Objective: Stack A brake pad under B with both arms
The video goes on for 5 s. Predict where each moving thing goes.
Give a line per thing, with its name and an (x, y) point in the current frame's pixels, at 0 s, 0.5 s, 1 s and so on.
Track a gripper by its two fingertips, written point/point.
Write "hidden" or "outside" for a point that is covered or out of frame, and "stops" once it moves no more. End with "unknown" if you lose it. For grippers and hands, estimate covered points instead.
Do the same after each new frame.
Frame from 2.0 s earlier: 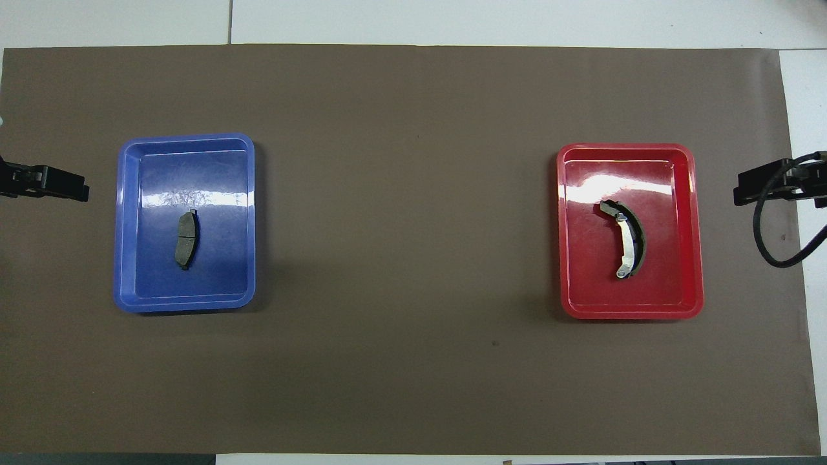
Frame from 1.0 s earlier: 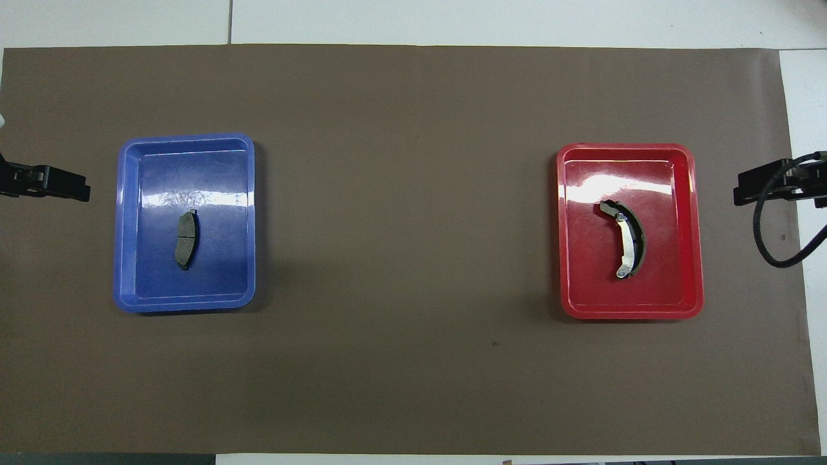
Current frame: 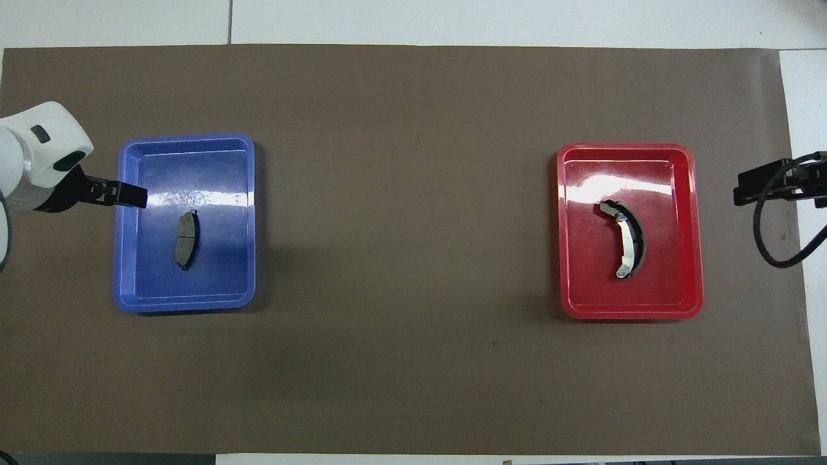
flat dark gray brake pad: (187, 239) (187, 239) (187, 239) (187, 239) (185, 235) (209, 226) (302, 230) hidden hidden hidden (398, 247)
curved silver-black brake shoe: (625, 238) (625, 238) (625, 238) (625, 238) (625, 238) (625, 238) (626, 237) (628, 235) (636, 217) (606, 216) (543, 223)
robot's left gripper: (136, 195)/(77, 189) (177, 220)/(129, 215) (188, 230)/(144, 225) (192, 237)/(157, 233) (186, 235)/(167, 233) (214, 211)/(193, 210) (328, 223)/(307, 224) (389, 231)/(370, 231) (406, 243)/(387, 243) (410, 238)/(373, 239) (340, 202)/(292, 206)
robot's right gripper: (819, 198)/(742, 196) (814, 200)/(738, 199) (751, 200)/(687, 198) (682, 214)/(632, 220) (657, 224)/(613, 233) (651, 227)/(608, 237) (643, 230)/(613, 236) (642, 224)/(622, 229) (650, 209)/(629, 212) (627, 209)/(606, 212) (560, 218)/(538, 220)

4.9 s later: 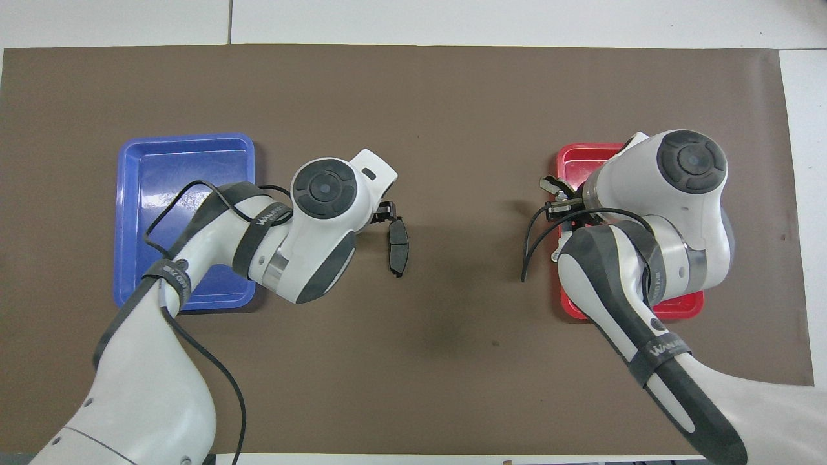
curved silver-black brake shoe: (566, 218) (485, 236) hidden hidden hidden (402, 251) stops
robot's left gripper: (375, 211)/(329, 216) (243, 194)/(188, 194) (104, 192)/(40, 188) (26, 198)/outside stops
robot's right gripper: (579, 213)/(557, 215) (494, 233)/(472, 235) (433, 234)/(412, 237) (419, 243)/(398, 245) (417, 244)/(397, 247) (417, 245)/(397, 248) (416, 245)/(396, 248) (418, 245)/(398, 247) (427, 244)/(392, 247) (443, 232)/(396, 235) (572, 183)/(517, 176)

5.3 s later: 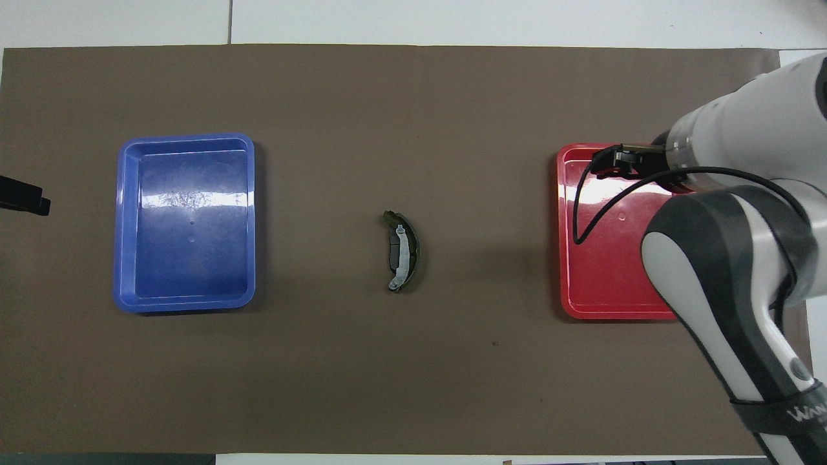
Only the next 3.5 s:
robot's right gripper: (663, 179)/(602, 171) (788, 209)/(715, 200) (799, 204)/(724, 195) (794, 206)/(719, 197) (796, 209)/(721, 200) (797, 213)/(721, 209) stops

